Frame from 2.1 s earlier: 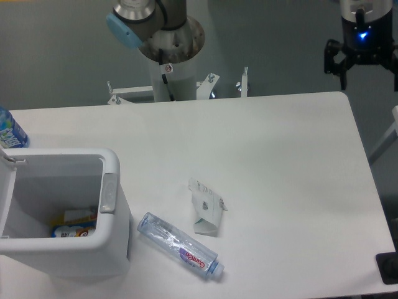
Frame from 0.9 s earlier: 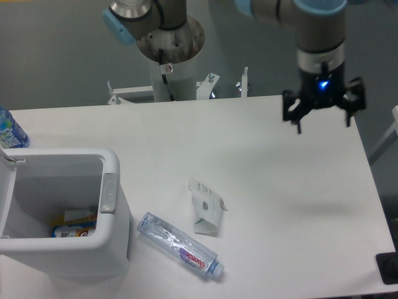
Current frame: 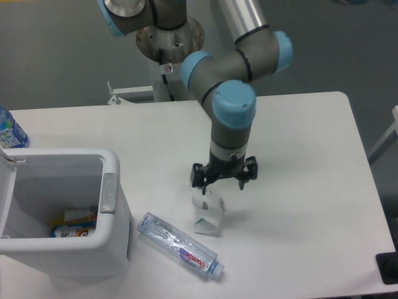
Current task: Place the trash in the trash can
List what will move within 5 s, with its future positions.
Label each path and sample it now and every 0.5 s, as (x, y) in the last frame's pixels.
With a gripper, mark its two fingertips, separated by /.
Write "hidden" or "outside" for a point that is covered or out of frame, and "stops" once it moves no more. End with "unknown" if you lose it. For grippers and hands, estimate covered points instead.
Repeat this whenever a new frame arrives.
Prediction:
white plastic wrapper: (206, 207) (206, 207) (208, 210) (208, 212) (212, 212) (219, 211) (204, 205) (145, 200) (85, 200) (80, 205) (91, 212)
gripper: (239, 187)/(205, 192) (217, 197)/(183, 202) (204, 206)/(194, 208) (199, 207)/(199, 207) (217, 201)/(217, 201) (226, 198)/(226, 198) (224, 193)/(224, 193) (109, 160)/(109, 160) (47, 165)/(31, 163) (73, 168)/(15, 158) (186, 173)/(134, 175)

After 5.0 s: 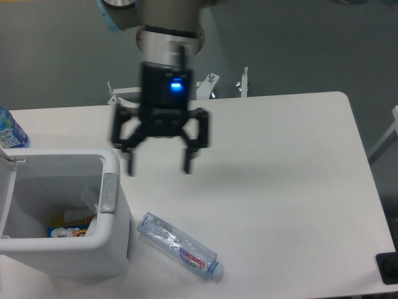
clear plastic water bottle: (180, 245) (180, 245) (180, 245) (180, 245) (180, 245) (180, 245) (180, 245) (180, 245) (180, 245) (180, 245) (184, 237)
gripper: (186, 173)/(134, 175) (268, 178)/(227, 191) (289, 189)/(257, 211) (262, 221)/(232, 243) (236, 240)/(206, 260) (229, 250)/(200, 272) (239, 263)/(210, 286) (244, 262)/(217, 286) (239, 265)/(219, 283) (231, 266)/(214, 281) (226, 267)/(215, 277)

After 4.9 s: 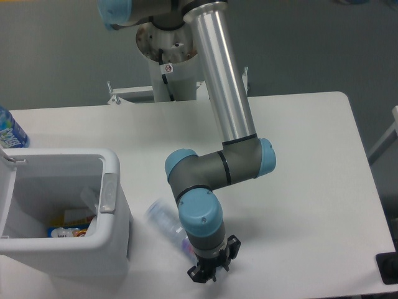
clear plastic water bottle: (183, 238) (187, 232) (189, 231) (207, 228) (227, 230) (232, 214) (165, 205) (94, 204) (56, 215) (71, 212) (78, 212)
gripper: (227, 267)/(215, 277) (225, 268)/(216, 276) (227, 269)/(218, 276) (251, 267)/(243, 274) (282, 272)/(273, 279) (307, 253)/(295, 260) (212, 231)/(194, 235) (103, 251)/(83, 252) (61, 275)/(32, 276) (79, 250)/(12, 250) (247, 224)/(195, 245)

